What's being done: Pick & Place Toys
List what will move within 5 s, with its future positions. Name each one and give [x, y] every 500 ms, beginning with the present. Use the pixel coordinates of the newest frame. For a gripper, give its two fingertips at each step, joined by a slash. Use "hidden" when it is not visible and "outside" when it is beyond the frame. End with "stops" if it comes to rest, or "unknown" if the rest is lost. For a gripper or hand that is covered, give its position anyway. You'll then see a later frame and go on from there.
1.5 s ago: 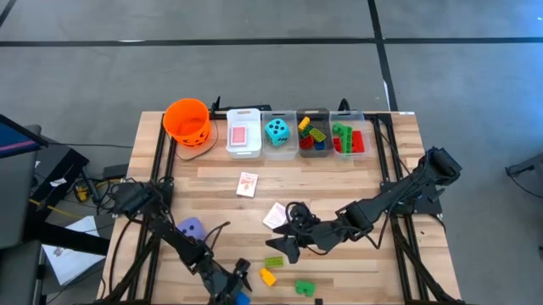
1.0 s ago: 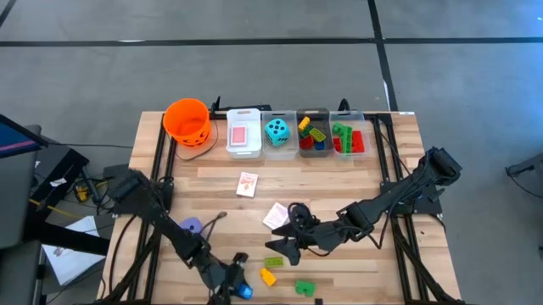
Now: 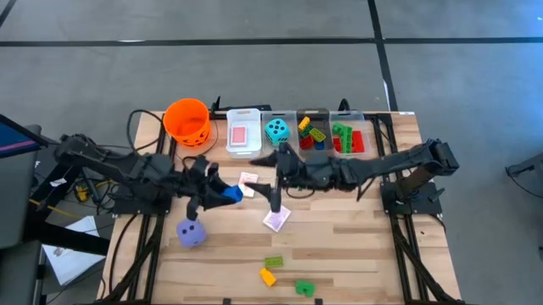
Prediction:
blue toy block: [232, 194] [240, 192] [249, 189] [255, 187] [252, 188] [249, 188] [247, 189] [249, 187] [251, 186] stops
robot's left gripper: [239, 194]/[237, 200] [244, 204]/[241, 208] [256, 187]/[253, 190] [262, 190]/[258, 193] [260, 192]/[256, 194] [253, 193]/[249, 195] [252, 192]/[249, 194] [256, 185]/[253, 187] [263, 183]/[261, 185] [259, 188]/[256, 190] [259, 187]/[256, 189]
robot's right gripper: [245, 183]/[249, 164] [254, 186]/[254, 164] [258, 202]/[255, 179] [259, 200]/[255, 177] [259, 200]/[255, 177] [258, 199]/[255, 176] [258, 197]/[255, 174] [256, 195]/[253, 172] [248, 198]/[245, 175] [249, 192]/[248, 169] [250, 193]/[248, 172]

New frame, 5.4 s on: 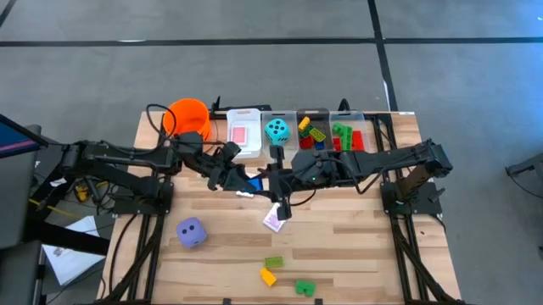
blue toy block: [255, 184] [270, 173] hidden hidden hidden hidden [358, 145] stops
robot's left gripper: [260, 187]/[257, 188] [251, 176]/[245, 178] [251, 161]/[245, 163] [251, 161]/[245, 162] [251, 161]/[245, 162] [251, 161]/[245, 162] [251, 161]/[245, 162] [251, 161]/[245, 162] [251, 161]/[245, 162] [251, 161]/[245, 162] [255, 149]/[250, 150]
robot's right gripper: [250, 188]/[250, 179] [269, 176]/[270, 167] [339, 124]/[346, 120] [362, 114]/[369, 112] [354, 123]/[362, 121] [351, 119]/[363, 117] [350, 119]/[361, 117] [348, 121]/[360, 118] [348, 121]/[360, 118] [345, 123]/[356, 120] [324, 146]/[332, 139]

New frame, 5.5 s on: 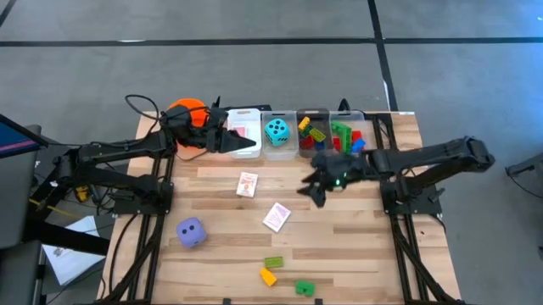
robot's left gripper: [256, 143]/[253, 143] [256, 140]/[252, 140] [256, 168]/[247, 175] [258, 206]/[251, 219] [285, 252]/[279, 267] [274, 250]/[272, 265] [270, 248]/[267, 264] [274, 247]/[273, 264] [279, 252]/[278, 268] [284, 259]/[283, 276] [283, 260]/[282, 276]
robot's right gripper: [297, 191]/[302, 182] [290, 228]/[295, 219] [284, 246]/[289, 240] [292, 244]/[294, 237] [308, 262]/[308, 254] [309, 265]/[310, 257] [306, 260]/[307, 252] [302, 254]/[304, 247] [300, 250]/[302, 243] stops

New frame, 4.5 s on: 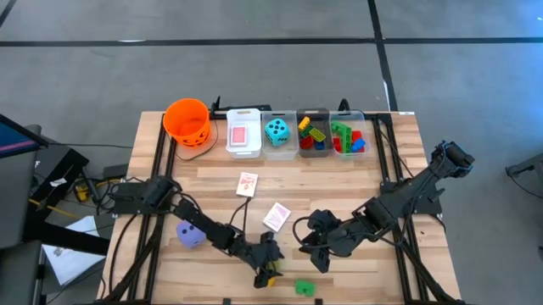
lime green flat brick: [274, 263] [273, 264] [272, 264] [271, 265] [272, 260] [278, 228] [286, 156] [311, 133] [314, 136] [312, 145] [311, 149]
robot's left gripper: [284, 259]/[283, 276] [283, 260]/[282, 276] [279, 259]/[277, 275] [276, 258]/[273, 274] [275, 259]/[273, 269] [285, 237]/[285, 239] [292, 150]/[292, 152] [319, 132]/[320, 133] [318, 121]/[319, 122] [317, 123]/[320, 126] [328, 142]/[328, 145]
robot's right gripper: [300, 249]/[302, 242] [300, 249]/[302, 242] [299, 249]/[302, 242] [299, 250]/[301, 243] [299, 249]/[301, 242] [299, 241]/[301, 234] [338, 176]/[340, 169] [352, 155]/[354, 148] [340, 158]/[344, 151] [334, 163]/[337, 157] [335, 176]/[337, 168]

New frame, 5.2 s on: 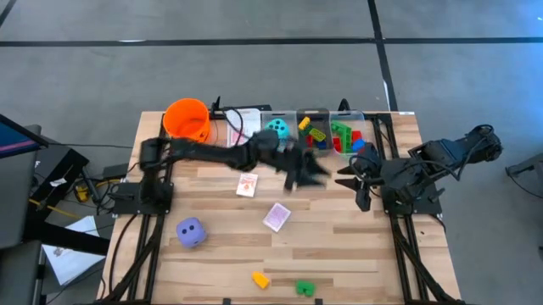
robot's left gripper: [331, 175]/[327, 183] [295, 228]/[288, 247] [273, 264]/[262, 284] [277, 263]/[268, 284] [266, 259]/[257, 277] [268, 267]/[258, 284] [267, 273]/[257, 289] [267, 274]/[257, 290] [266, 273]/[256, 289] [266, 271]/[259, 287] [263, 277]/[260, 286]
robot's right gripper: [335, 180]/[337, 173] [315, 198]/[318, 191] [308, 228]/[310, 221] [344, 250]/[345, 242] [340, 253]/[341, 245] [336, 247]/[337, 239] stops

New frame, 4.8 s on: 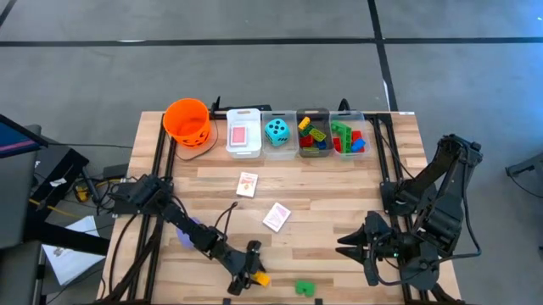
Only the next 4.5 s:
yellow toy block: [260, 278] [265, 279] [274, 267] [285, 224] [283, 195] [278, 169] [278, 152] [279, 143] [276, 164] [276, 175]
robot's left gripper: [264, 275]/[259, 287] [266, 280]/[264, 288] [277, 269]/[276, 276] [290, 225]/[290, 232] [281, 173]/[282, 180] [279, 164]/[280, 170] [278, 143]/[280, 147] [284, 144]/[284, 145] [281, 167]/[276, 166] [281, 179]/[276, 178]
robot's right gripper: [337, 249]/[338, 241] [337, 249]/[338, 241] [337, 248]/[338, 241] [336, 247]/[337, 239] [328, 236]/[330, 229] [325, 204]/[328, 198] [346, 157]/[350, 151] [345, 156]/[346, 148] [307, 183]/[305, 174] [303, 176]/[302, 167]

